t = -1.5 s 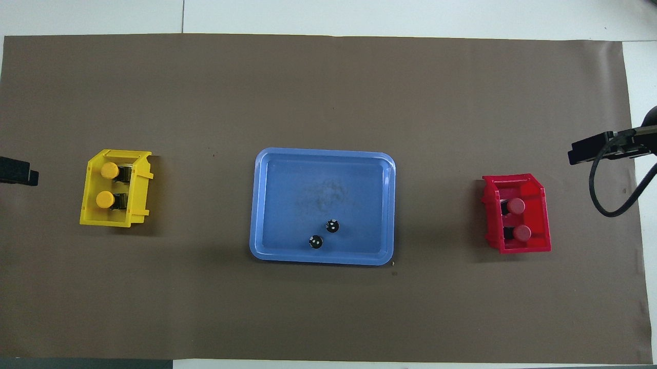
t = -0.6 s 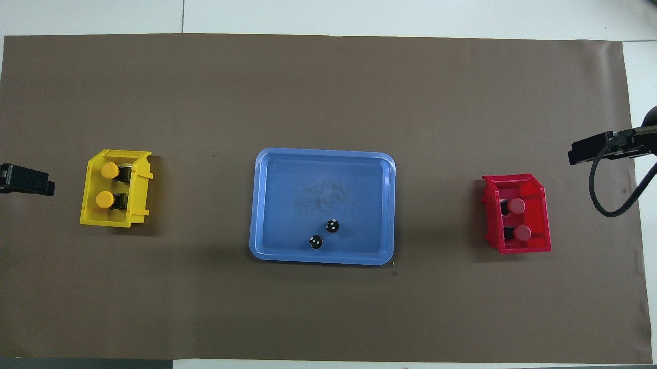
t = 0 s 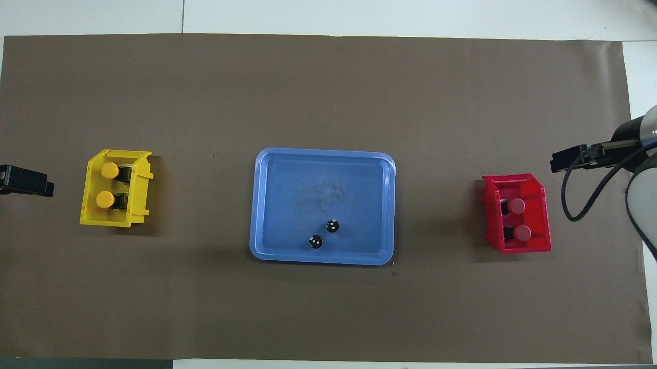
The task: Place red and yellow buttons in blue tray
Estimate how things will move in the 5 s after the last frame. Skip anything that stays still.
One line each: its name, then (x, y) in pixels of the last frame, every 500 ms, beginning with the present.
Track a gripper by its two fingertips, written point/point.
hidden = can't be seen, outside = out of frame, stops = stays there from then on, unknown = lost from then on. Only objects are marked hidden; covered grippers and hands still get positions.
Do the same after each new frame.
yellow push button: (111, 200) (111, 200) (111, 200) (111, 200) (111, 200) (111, 200) (111, 200) (110, 200) (92, 194) (149, 191) (222, 193)
red push button: (513, 206) (513, 206) (513, 206) (513, 206) (513, 206) (513, 206) (515, 202) (495, 161) (378, 170) (337, 177) (337, 180)
robot's left gripper: (46, 189)/outside (50, 186)/outside (99, 194)/(54, 195) (117, 193)/(84, 195) (117, 193)/(87, 195) (124, 196)/(94, 199) (121, 196)/(99, 198) (118, 196)/(101, 197) (93, 191)/(74, 193) (161, 183)/(141, 186) (244, 184)/(225, 187)
robot's right gripper: (605, 162)/(555, 167) (554, 179)/(518, 183) (538, 191)/(510, 196) (533, 194)/(507, 198) (530, 199)/(506, 203) (525, 201)/(507, 204) (529, 195)/(512, 198) (505, 156)/(485, 158) (372, 163)/(353, 161) (349, 173)/(331, 171) (352, 178)/(334, 177)

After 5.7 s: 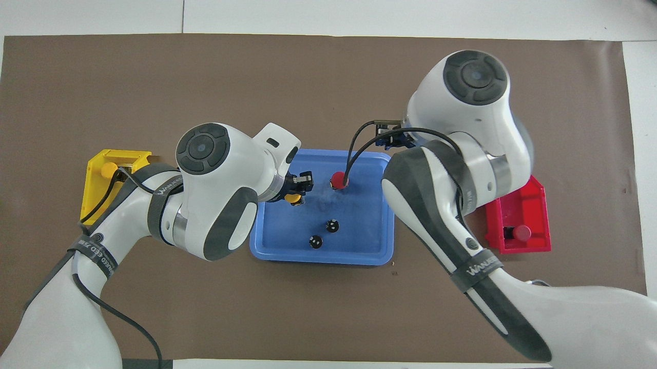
yellow push button: (295, 198) (311, 190) (308, 188) stops
red push button: (518, 233) (518, 233) (518, 233) (518, 233) (518, 233) (518, 233) (518, 233) (518, 229) (495, 198) (464, 168) (386, 163)
robot's left gripper: (302, 189)/(285, 193) (318, 181)/(302, 184) (314, 179)/(298, 182) (319, 177)/(293, 183) (271, 166)/(231, 175) (145, 161)/(104, 165) (122, 166)/(91, 169) (123, 169)/(99, 171) (123, 167)/(103, 169) (118, 165)/(101, 167) (121, 160)/(102, 162)
robot's right gripper: (421, 148)/(390, 146) (509, 177)/(478, 180) (545, 207)/(517, 210) (539, 221)/(512, 226) (538, 225)/(512, 231) (538, 230)/(513, 236) (537, 232)/(517, 237) (534, 230)/(519, 234) (552, 200)/(535, 205) (467, 165)/(448, 166) (395, 164)/(377, 163)

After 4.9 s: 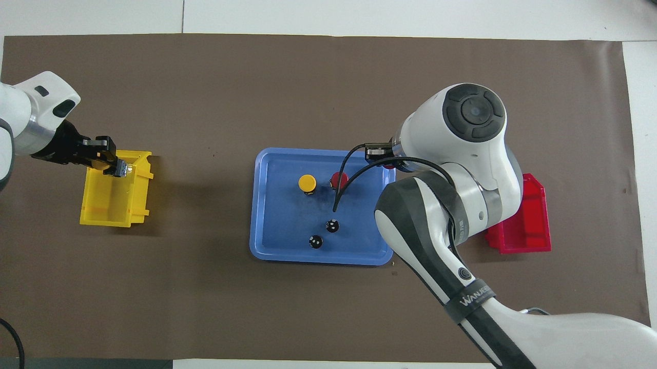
yellow push button: (109, 165) (191, 180) (252, 191) (274, 190) (279, 187) stops
red push button: (388, 162) (380, 173) (380, 181) (379, 184) stops
robot's left gripper: (113, 160)/(94, 162) (214, 177)/(196, 181) (254, 180)/(237, 186) (283, 182)/(267, 187) (284, 178)/(269, 184) (285, 178)/(270, 183) (290, 177)/(270, 184) (280, 178)/(256, 185) (175, 166)/(128, 172) (79, 169)/(27, 169) (55, 171)/outside
robot's right gripper: (399, 163)/(381, 162) (391, 173)/(374, 172) (393, 185)/(376, 184) (398, 187)/(373, 185) (406, 172)/(373, 170) (478, 152)/(433, 147) (561, 145)/(510, 141) (605, 166)/(549, 163) (601, 168)/(546, 166) stops

